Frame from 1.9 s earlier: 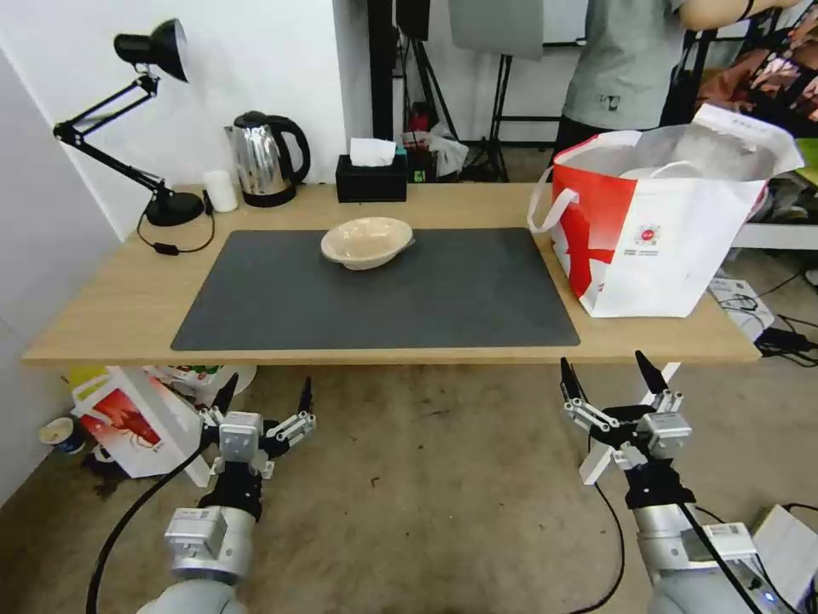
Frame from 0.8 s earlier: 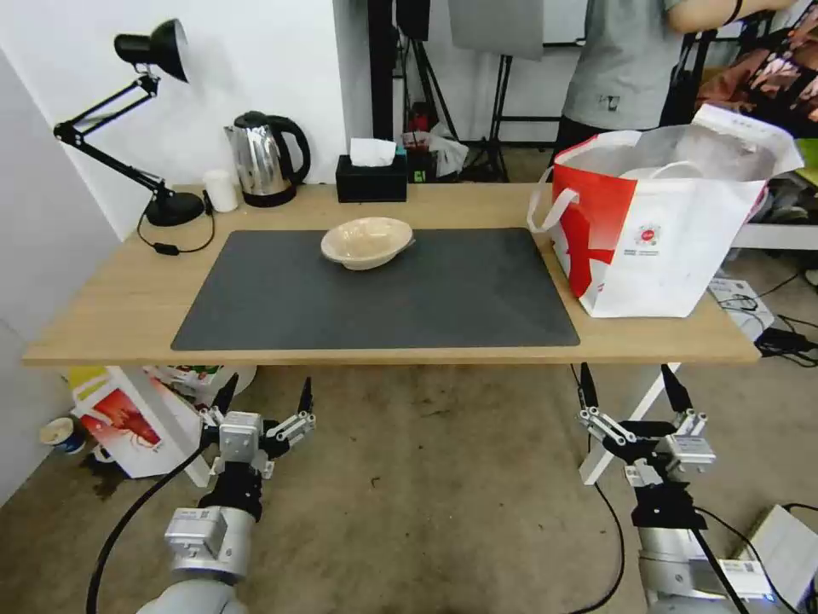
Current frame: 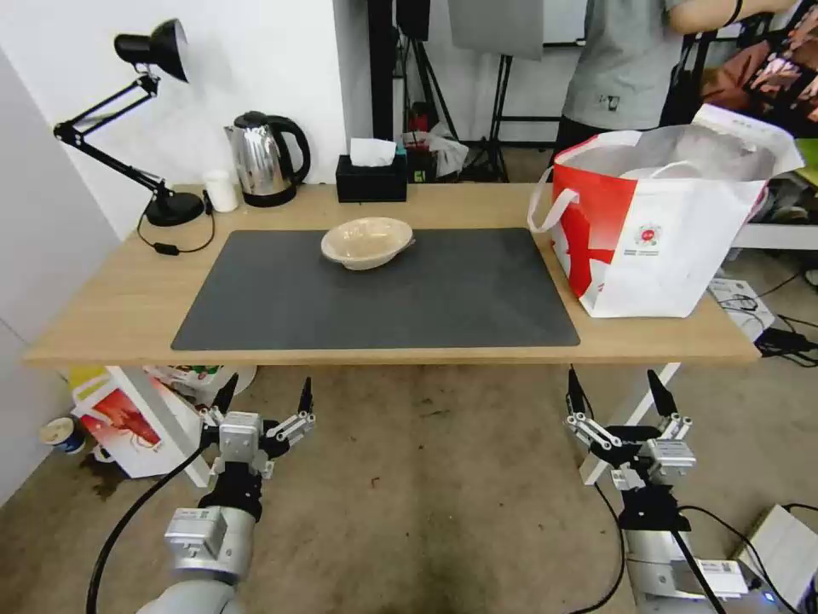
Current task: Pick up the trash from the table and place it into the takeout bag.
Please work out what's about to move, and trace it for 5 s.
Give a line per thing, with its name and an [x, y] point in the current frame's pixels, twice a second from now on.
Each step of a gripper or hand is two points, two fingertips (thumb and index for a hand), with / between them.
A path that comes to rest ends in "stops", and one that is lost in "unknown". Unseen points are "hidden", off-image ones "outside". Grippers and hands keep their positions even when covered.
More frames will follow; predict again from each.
left gripper: [236, 373]/[309, 377] [236, 373]/[309, 377] [236, 373]/[309, 377] [236, 373]/[309, 377] [236, 373]/[309, 377] [236, 373]/[309, 377] [236, 373]/[309, 377] [235, 372]/[308, 376] [233, 370]/[304, 374] [230, 367]/[301, 372] [202, 360]/[273, 369]

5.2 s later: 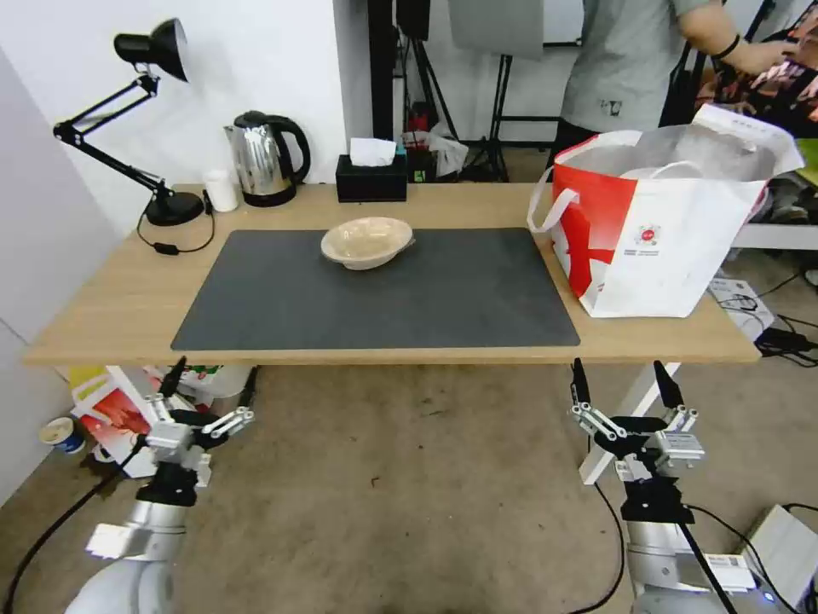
left gripper: [184, 357]/[256, 367] [118, 373]/[196, 384] [100, 362]/[185, 375] [142, 304]/[229, 333] [187, 272]/[264, 306] [202, 244]/[274, 285] [204, 229]/[270, 274] [225, 218]/[283, 267] [256, 207]/[306, 259] [289, 215]/[323, 270] [302, 230]/[329, 283]

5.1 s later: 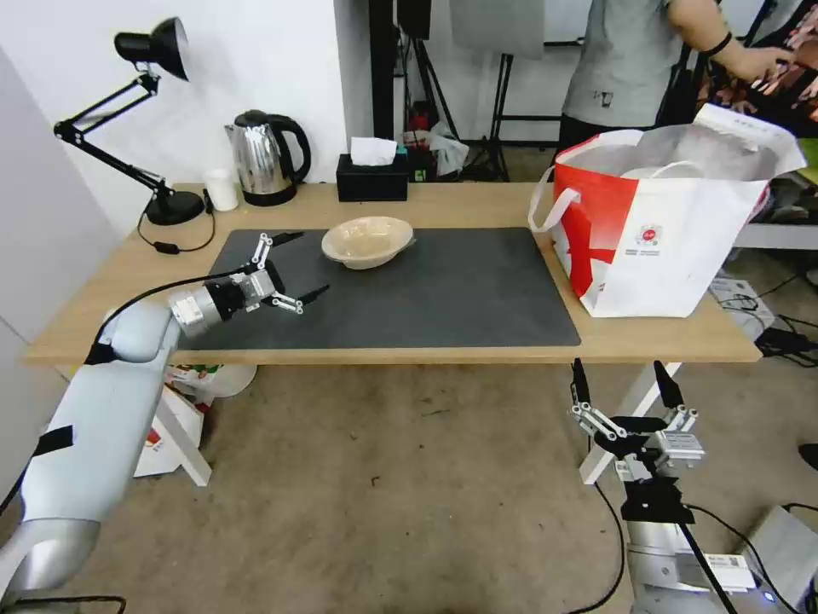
left gripper: [304, 233]/[330, 285] [312, 223]/[334, 276] [321, 219]/[339, 273] [331, 215]/[345, 270] [341, 212]/[351, 267] [343, 215]/[351, 268] [344, 220]/[350, 271] [344, 224]/[349, 273] [345, 226]/[350, 274] [349, 228]/[355, 275] [358, 236]/[362, 270]

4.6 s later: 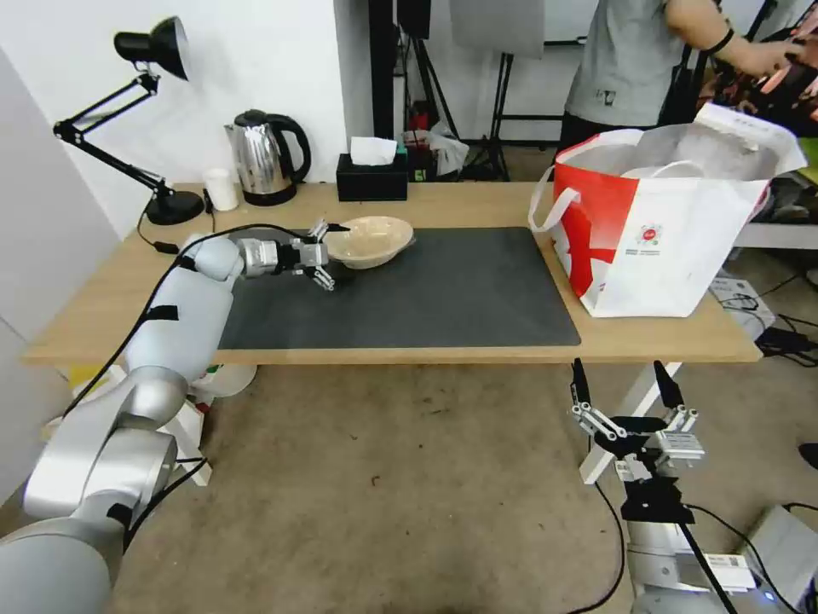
beige plastic bowl: [367, 243] [367, 243] [359, 237] [358, 231] [380, 218] [409, 207] [441, 180] [473, 153] [518, 141] [576, 138] [600, 129]
left gripper: [350, 229]/[357, 276] [360, 238]/[363, 269] [357, 247]/[359, 256] [355, 245]/[359, 252] [371, 234]/[377, 240] [395, 222]/[403, 230] [422, 196]/[431, 205] [449, 170]/[459, 180] [490, 159]/[501, 169] [543, 153]/[554, 165] [566, 141]/[575, 154]

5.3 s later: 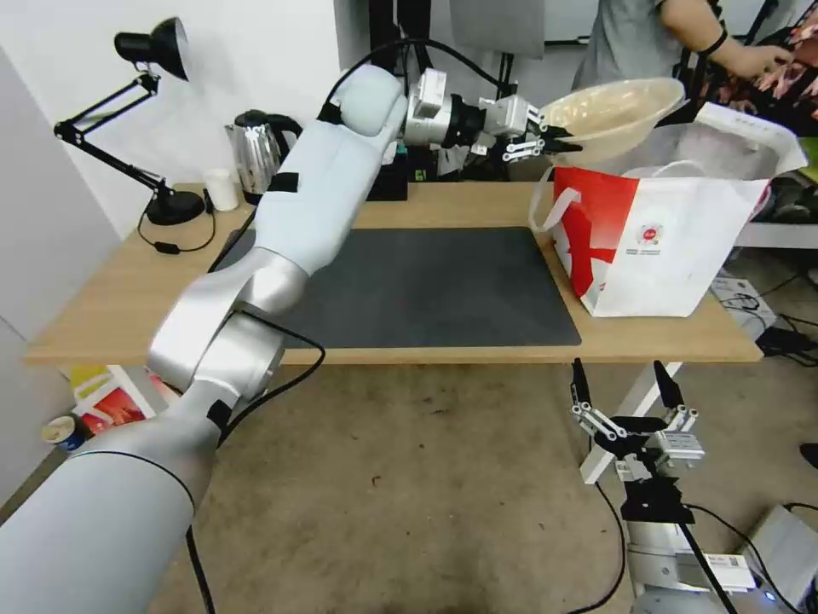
beige plastic bowl: [608, 123] [588, 120] [576, 118] [583, 114] [596, 136] [598, 146] [600, 149] [599, 156] stops
left gripper: [574, 134]/[583, 147] [562, 132]/[571, 144] [554, 131]/[563, 142] [559, 126]/[569, 138] [573, 150]/[582, 160] [584, 140]/[585, 169] [583, 114]/[583, 173] [582, 93]/[581, 165] [564, 75]/[563, 150] [507, 50]/[517, 125] [422, 31]/[448, 100]

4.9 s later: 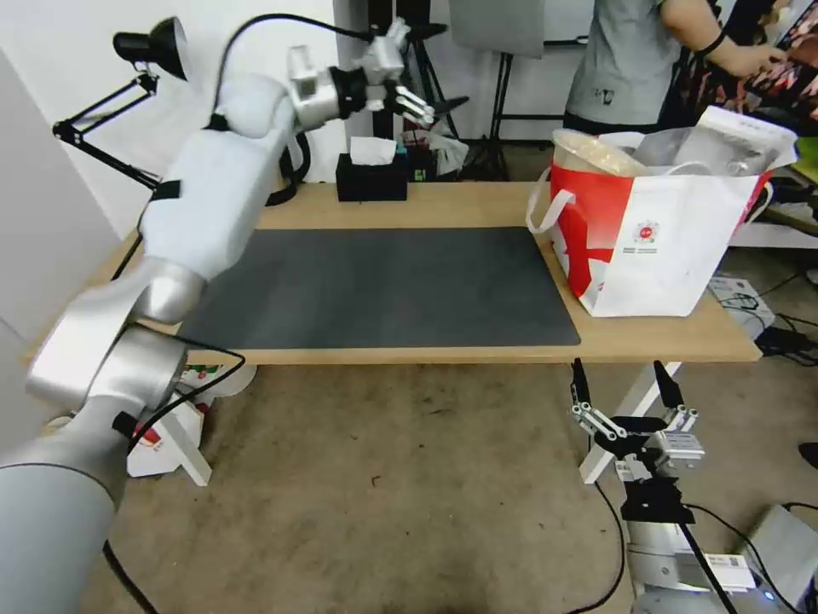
left gripper: [447, 27]/[469, 98] [321, 48]/[364, 104] [230, 79]/[287, 121] [192, 125]/[255, 156] [154, 170]/[223, 191] [125, 225]/[198, 242] [125, 283]/[199, 293] [129, 322]/[203, 333] [144, 361]/[215, 371] [152, 365]/[220, 377] [156, 367]/[222, 380]
person's hand: [773, 49]/[787, 56] [776, 47]/[791, 53] [778, 46]/[794, 51] [780, 44]/[796, 49] [783, 43]/[799, 48] [786, 40]/[804, 43] stops

